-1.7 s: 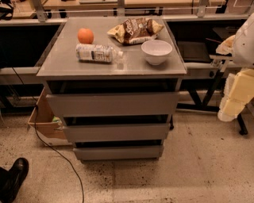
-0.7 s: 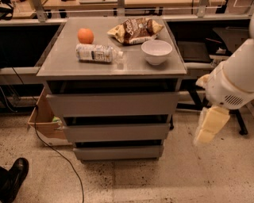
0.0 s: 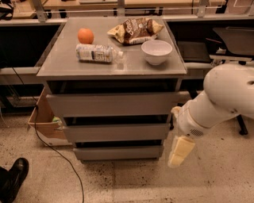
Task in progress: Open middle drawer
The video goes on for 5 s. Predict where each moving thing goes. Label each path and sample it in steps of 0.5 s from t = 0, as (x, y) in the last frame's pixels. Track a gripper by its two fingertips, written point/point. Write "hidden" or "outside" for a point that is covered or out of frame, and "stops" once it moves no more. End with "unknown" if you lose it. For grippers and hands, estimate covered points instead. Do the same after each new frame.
robot gripper: (172, 111)/(171, 165) (166, 120)/(165, 173) (160, 128)/(157, 180) (154, 136)/(148, 186) (148, 138)/(141, 183) (145, 138)/(138, 179) (146, 135)/(137, 175) (146, 129)/(137, 167) (144, 124)/(135, 160) (142, 122)/(134, 155) (141, 121)/(133, 154)

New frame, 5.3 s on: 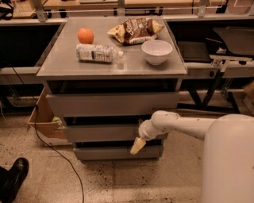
grey drawer: (116, 129) (116, 130) (116, 130) (116, 133) (116, 136) (116, 138) (116, 139) stops
robot gripper: (140, 121)/(132, 153) (139, 122)/(132, 150) (139, 123)/(132, 148) (138, 128)/(134, 156) (138, 134)/(135, 164) (139, 137)/(136, 168) (140, 140)/(137, 172) (140, 140)/(137, 172) (141, 137)/(138, 176) (143, 132)/(139, 172) (145, 128)/(140, 168)

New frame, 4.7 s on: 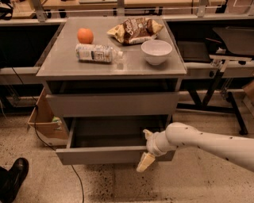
grey drawer: (116, 141) (116, 141) (116, 141) (116, 141) (116, 141) (116, 141) (116, 141) (116, 143) (116, 148) (116, 151) (116, 153)
robot gripper: (144, 131)/(139, 170) (146, 126)/(140, 167) (145, 126)/(140, 158) (143, 128)/(139, 148) (140, 130)/(138, 138) (137, 133)/(136, 134) (135, 136)/(134, 138) (134, 145)/(134, 147) (134, 153)/(134, 155) (134, 160)/(134, 162) (138, 158)/(138, 159)

